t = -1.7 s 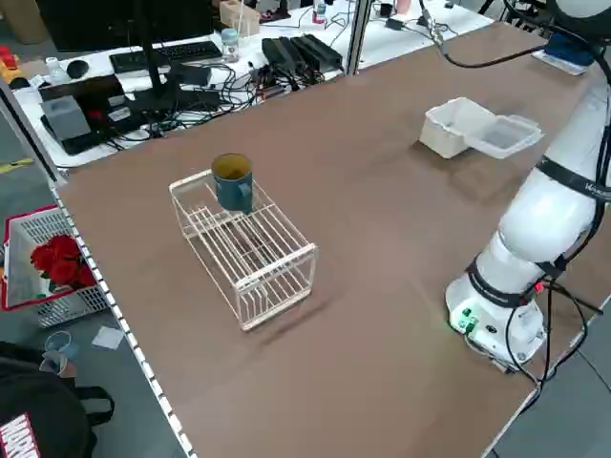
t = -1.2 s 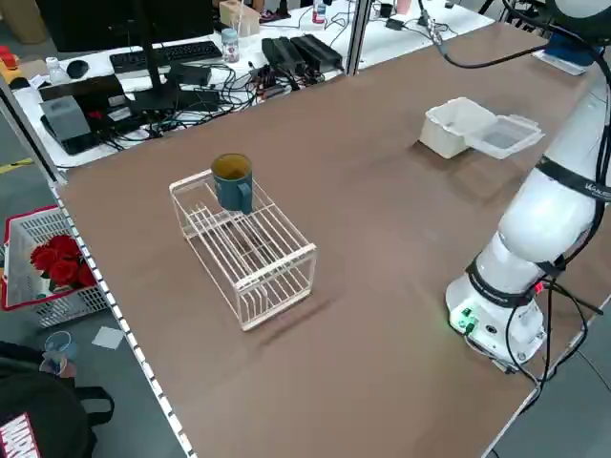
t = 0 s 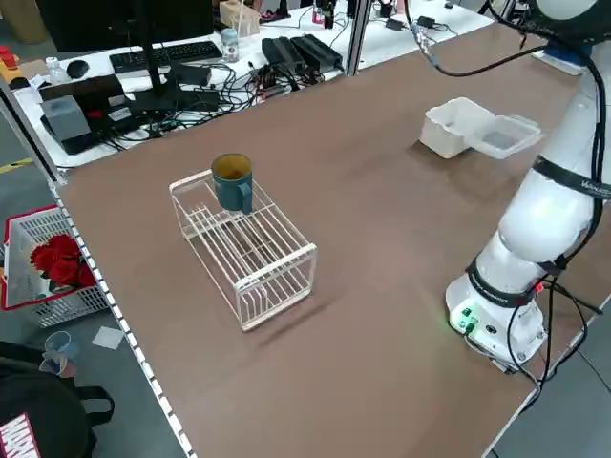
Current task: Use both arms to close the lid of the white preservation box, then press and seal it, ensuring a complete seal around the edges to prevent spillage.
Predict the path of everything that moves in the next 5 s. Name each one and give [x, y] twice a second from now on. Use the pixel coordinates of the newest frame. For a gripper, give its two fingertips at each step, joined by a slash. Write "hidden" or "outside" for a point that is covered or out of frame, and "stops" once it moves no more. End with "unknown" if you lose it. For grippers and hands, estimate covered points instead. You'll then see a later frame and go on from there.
left gripper: [326, 28]/[329, 26] [343, 40]/[347, 38] [360, 53]/[364, 51] [366, 62]/[370, 60] [369, 69]/[373, 68] [376, 77]/[379, 76] [380, 79]/[383, 78] stops
right gripper: [520, 49]/[545, 54] [522, 79]/[548, 85] [525, 109]/[551, 116] [522, 123]/[549, 130] [519, 133]/[546, 139] [520, 138]/[538, 143] [523, 137]/[533, 140] [524, 135]/[530, 138] [520, 123]/[524, 125] [512, 105]/[516, 106] [504, 86]/[508, 87]

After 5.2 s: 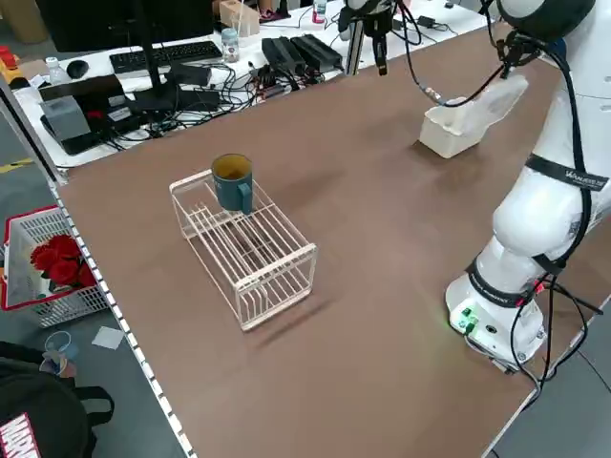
white box with hinged lid: [471, 118] [465, 116] [461, 117] [460, 119] [458, 121] stops
left gripper: [381, 75]/[385, 74] [380, 76]/[384, 75] [386, 81]/[389, 80] [395, 88]/[399, 87] [405, 97]/[409, 97] [418, 112]/[421, 112] [426, 119]/[430, 118] [430, 123]/[434, 122] [430, 125]/[434, 124] stops
right gripper: [501, 78]/[505, 79] [481, 71]/[487, 72] [472, 66]/[480, 69] [471, 64]/[482, 67] [469, 67]/[480, 70] [463, 90]/[468, 91] [460, 96]/[463, 97] [458, 97]/[461, 98] [456, 97]/[459, 98] stops

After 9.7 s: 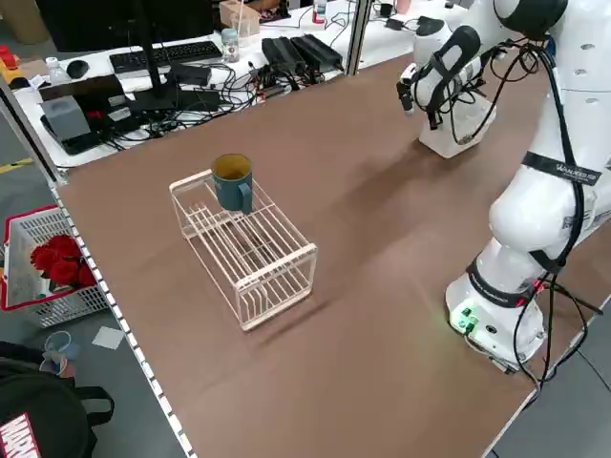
left gripper: [432, 130]/[436, 129] [432, 129]/[436, 128] [430, 122]/[433, 121] [425, 106]/[429, 105] [436, 96]/[439, 95] [451, 88]/[455, 87] [473, 83]/[476, 82] [473, 91]/[477, 90] [474, 97]/[477, 96] stops
right gripper: [452, 101]/[454, 102] [452, 101]/[454, 102] [452, 101]/[454, 102] [452, 100]/[454, 101] [465, 82]/[468, 83] [477, 74]/[479, 75] [484, 79]/[487, 80] [482, 87]/[485, 88] [481, 93]/[483, 94] stops

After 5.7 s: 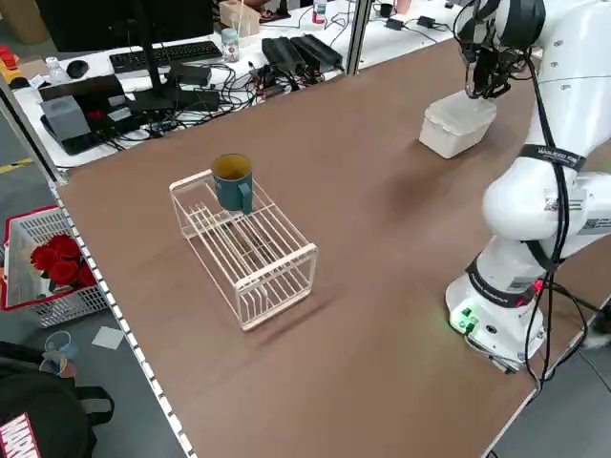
left gripper: [474, 98]/[477, 97] [474, 98]/[477, 97] [473, 98]/[477, 97] [468, 94]/[472, 93] [462, 88]/[466, 87] [456, 82]/[460, 81] [447, 93]/[451, 92] [448, 102]/[453, 101] [452, 109]/[457, 108] [455, 115]/[460, 114] [455, 115]/[460, 114]
right gripper: [484, 97]/[487, 98] [484, 97]/[487, 98] [483, 97]/[486, 98] [482, 94]/[485, 95] [481, 91]/[483, 92] [479, 87]/[482, 88] [461, 86]/[464, 87] [451, 89]/[453, 90] [442, 93]/[445, 94] [436, 97]/[438, 98] [437, 99]/[440, 100]

